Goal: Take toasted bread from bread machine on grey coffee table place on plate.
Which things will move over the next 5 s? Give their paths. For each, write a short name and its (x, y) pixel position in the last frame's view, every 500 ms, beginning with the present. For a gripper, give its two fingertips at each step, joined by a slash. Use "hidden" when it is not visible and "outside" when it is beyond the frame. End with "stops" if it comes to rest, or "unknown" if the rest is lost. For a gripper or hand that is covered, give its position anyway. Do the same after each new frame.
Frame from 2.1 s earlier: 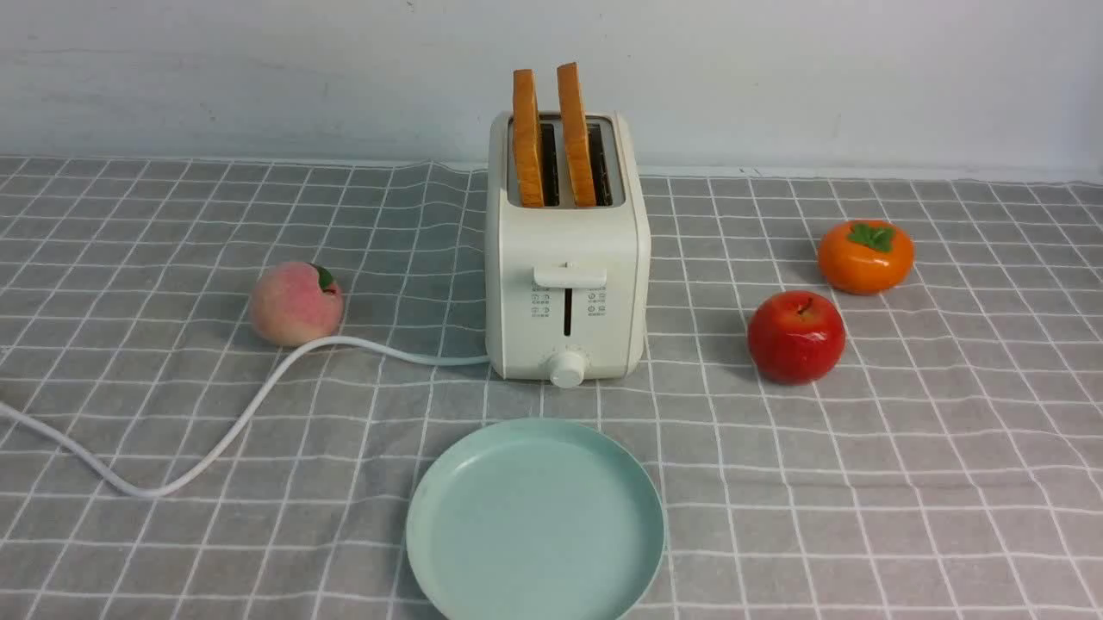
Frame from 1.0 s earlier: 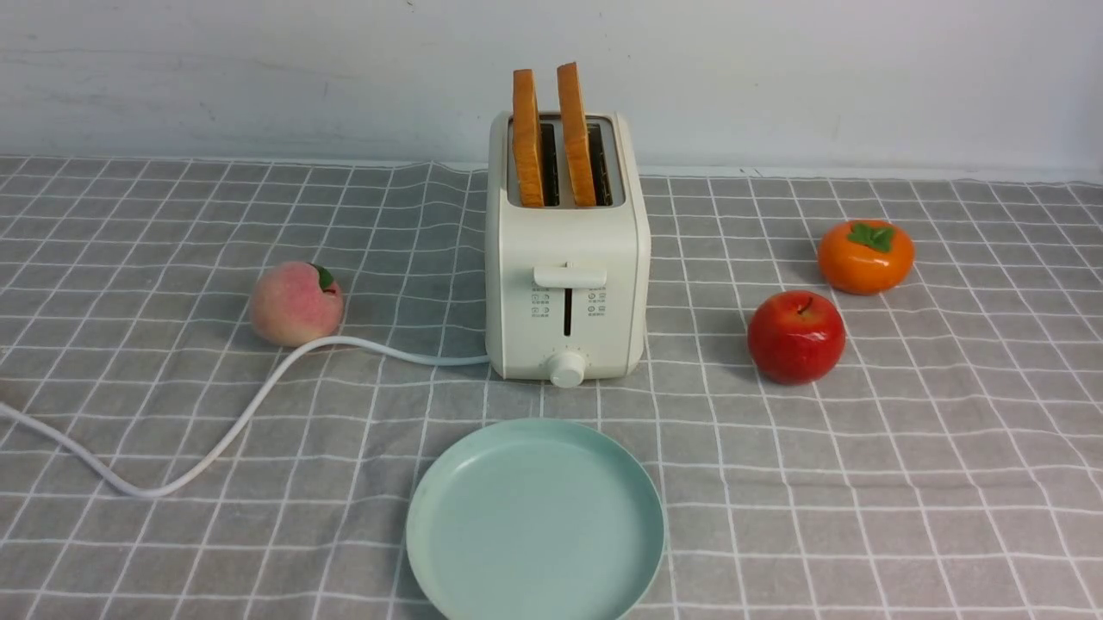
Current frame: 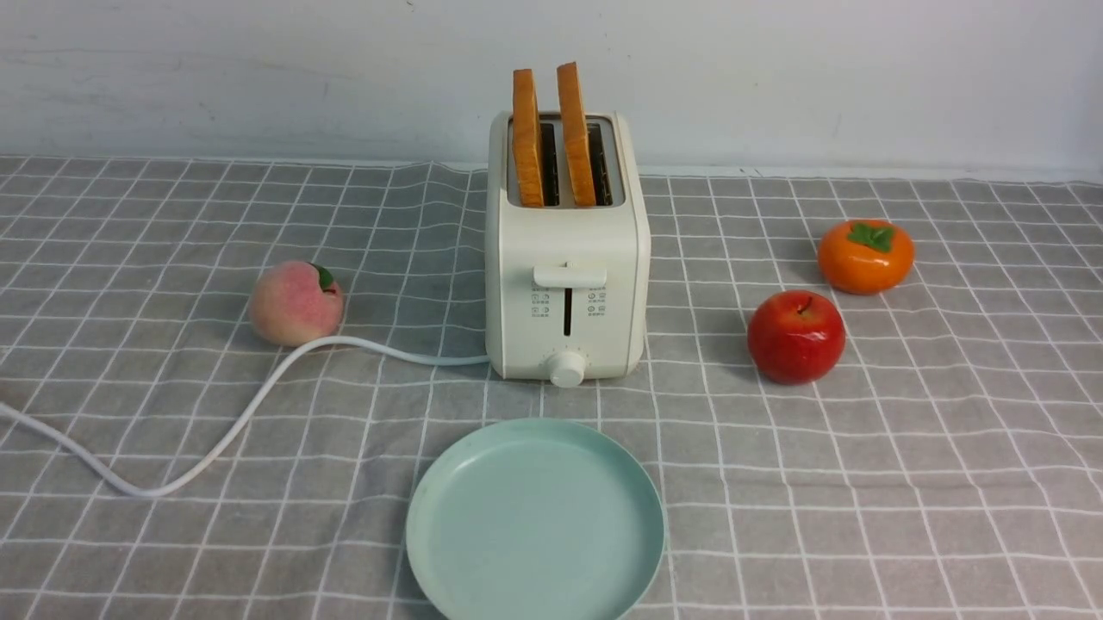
toasted bread slice: (527, 145) (527, 145) (527, 145) (530, 145) (542, 146) (537, 146) (541, 144) (545, 142) (539, 134) (516, 116) (493, 99)
robot's left gripper: outside (71, 392)/(71, 392) (363, 201)/(363, 201) (477, 115)/(513, 106) (509, 150)/(571, 136) (538, 112)/(538, 112) (517, 22)/(518, 22) (508, 30)/(514, 30) (505, 155)/(576, 149) (524, 143)/(555, 140) (520, 108)/(525, 108)

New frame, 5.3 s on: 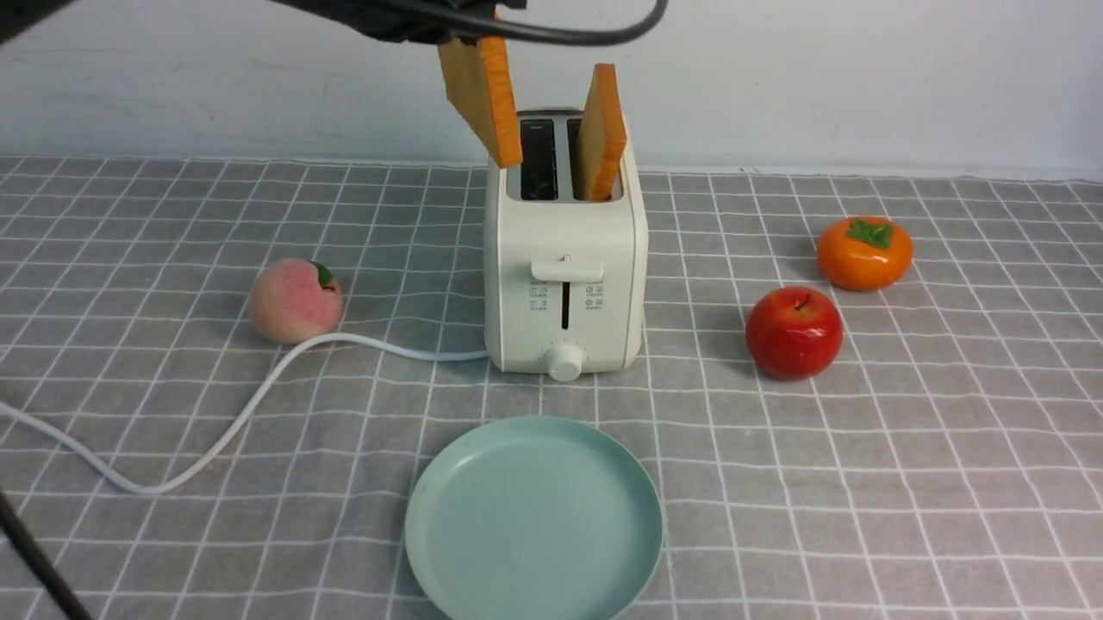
toasted bread slice: (479, 88) (507, 324) (574, 443) (603, 466) (609, 474) (589, 467) (558, 473) (525, 482) (512, 486) stops
toasted bread slice: (601, 139) (601, 139) (601, 139) (601, 139) (601, 139) (601, 139) (601, 139) (601, 139) (601, 139) (603, 142) (629, 91)
robot's left gripper: (488, 18)/(488, 18) (490, 268)/(490, 268) (572, 383)/(572, 383) (592, 407)/(592, 407) (605, 430)/(605, 430) (570, 434)/(594, 444) (455, 442)/(501, 463) (410, 439)/(448, 453) (263, 413)/(263, 413) (73, 580)/(73, 580) outside
robot's right gripper: outside outside outside outside outside outside outside outside (970, 268)/(977, 269) (647, 130)/(698, 131) (580, 148)/(619, 148)

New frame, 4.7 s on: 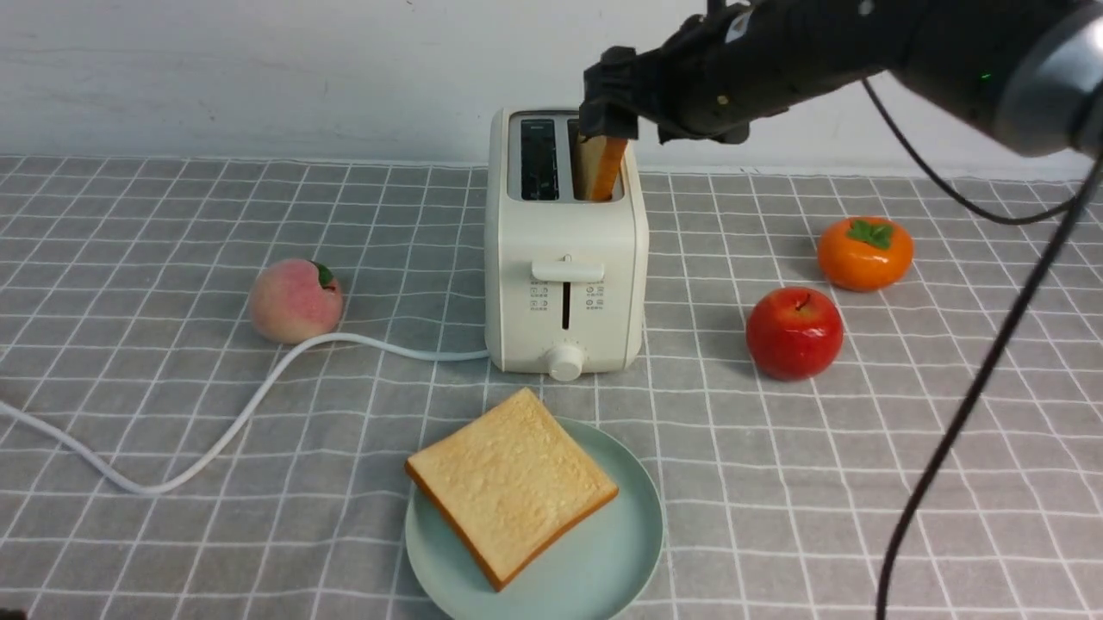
toasted bread slice: (603, 143) (646, 56) (623, 141) (518, 438) (501, 526) (521, 527) stops
robot's left gripper: outside outside outside outside outside outside outside outside outside (31, 486)/(32, 486) outside
robot's right gripper: (589, 120)/(659, 122) (606, 82)/(617, 82) outside (551, 395)/(559, 395) (534, 461)/(547, 463) (626, 320)/(674, 333) outside outside outside outside outside

